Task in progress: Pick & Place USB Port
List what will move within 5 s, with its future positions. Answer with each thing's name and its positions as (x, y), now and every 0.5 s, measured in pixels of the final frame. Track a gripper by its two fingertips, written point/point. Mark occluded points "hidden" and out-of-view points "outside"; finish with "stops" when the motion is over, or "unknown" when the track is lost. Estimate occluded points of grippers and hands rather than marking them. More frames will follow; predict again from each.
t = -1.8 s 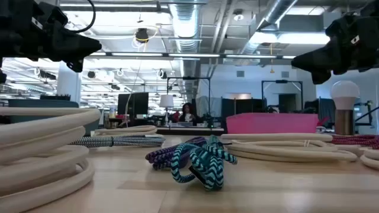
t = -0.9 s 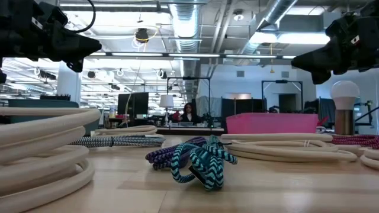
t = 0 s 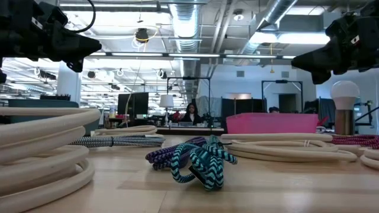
robot's left gripper: (100, 47)/(98, 45) (100, 47)/(98, 45) (100, 47)/(98, 45) (101, 46)/(99, 44) (101, 46)/(100, 44) (102, 42)/(100, 40) (102, 40)/(100, 38) (102, 39)/(100, 37) (109, 44)/(108, 42) (129, 52)/(129, 52) (139, 62)/(139, 62)

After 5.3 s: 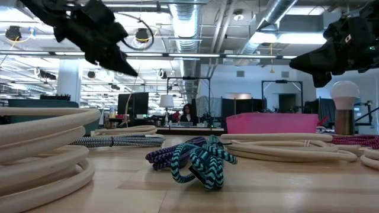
coiled white USB cable: (126, 131) (126, 131) (126, 131) (126, 132) (127, 132) (134, 99) (142, 67) (147, 60) (152, 52) (157, 45) (157, 44)
robot's left gripper: (137, 77)/(137, 77) (142, 102)/(141, 102) (144, 102)/(141, 101) (138, 125)/(136, 125) (139, 134)/(137, 135) (139, 133)/(138, 133) (149, 67)/(149, 67) (150, 37)/(150, 37) (159, 50)/(159, 50) (159, 48)/(159, 48) (160, 47)/(160, 47)
robot's right gripper: (290, 64)/(289, 66) (290, 64)/(289, 67) (290, 64)/(289, 67) (290, 64)/(289, 67) (290, 64)/(289, 67) (290, 64)/(289, 67) (291, 57)/(290, 59) (291, 57)/(290, 59) (288, 51)/(288, 54) (284, 45)/(283, 54) (272, 38)/(271, 46)

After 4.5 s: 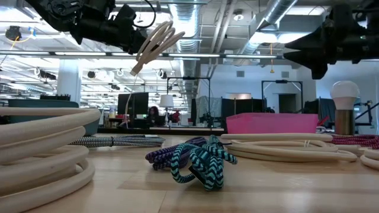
coiled white USB cable: (157, 45) (157, 44) (157, 42) (157, 41) (157, 41) (156, 41) (158, 43) (164, 48) (169, 52) (199, 59) (242, 84)
robot's left gripper: (159, 48)/(159, 48) (160, 47)/(160, 47) (160, 46)/(160, 46) (160, 45)/(160, 45) (160, 45)/(160, 45) (160, 45)/(160, 45) (160, 45)/(160, 45) (160, 45)/(160, 45) (158, 47)/(158, 46) (144, 50)/(144, 50) (133, 50)/(134, 50)
robot's right gripper: (284, 45)/(283, 54) (272, 38)/(271, 46) (245, 36)/(246, 44) (211, 36)/(213, 44) (188, 33)/(189, 42) (179, 26)/(180, 35) (164, 28)/(166, 37) (163, 35)/(163, 36) (170, 39)/(170, 40) (205, 47)/(205, 48) (242, 71)/(242, 71)

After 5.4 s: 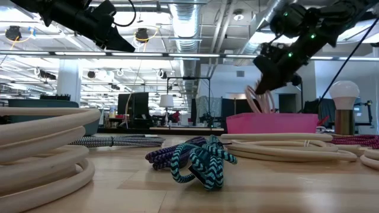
robot's left gripper: (134, 50)/(134, 50) (134, 51)/(134, 50) (134, 51)/(134, 50) (134, 51)/(134, 50) (134, 50)/(134, 50) (135, 47)/(136, 46) (128, 14)/(128, 13) outside outside outside outside
robot's right gripper: (256, 94)/(257, 94) (260, 120)/(261, 120) (248, 113)/(254, 114) (246, 67)/(249, 71) (249, 48)/(249, 53) (250, 42)/(249, 47) (251, 39)/(250, 45) stops

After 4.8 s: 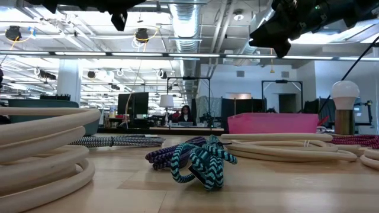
robot's left gripper: outside (151, 10)/(151, 10) (158, 32)/(158, 28) (154, 75)/(152, 67) (145, 119)/(144, 114) (131, 143)/(130, 137) (132, 139)/(130, 129) (132, 141)/(130, 131) (135, 142)/(135, 134) (136, 142)/(137, 134) (133, 142)/(134, 136)

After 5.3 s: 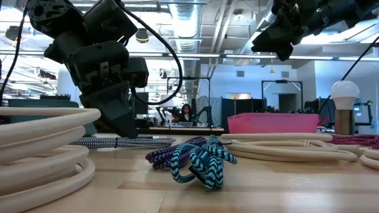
black-and-white braided cable: (120, 142) (130, 136) (136, 101) (119, 74) (97, 77) (83, 100) (73, 111) hidden hidden hidden hidden
robot's left gripper: (134, 140)/(134, 137) (146, 129)/(146, 129) (166, 94)/(166, 94) (123, 53)/(123, 53) (105, 72)/(105, 72) (90, 95)/(90, 95) (79, 111)/(79, 111) (77, 114)/(77, 114) (76, 113)/(80, 113) (112, 97)/(114, 96) (131, 73)/(131, 72)

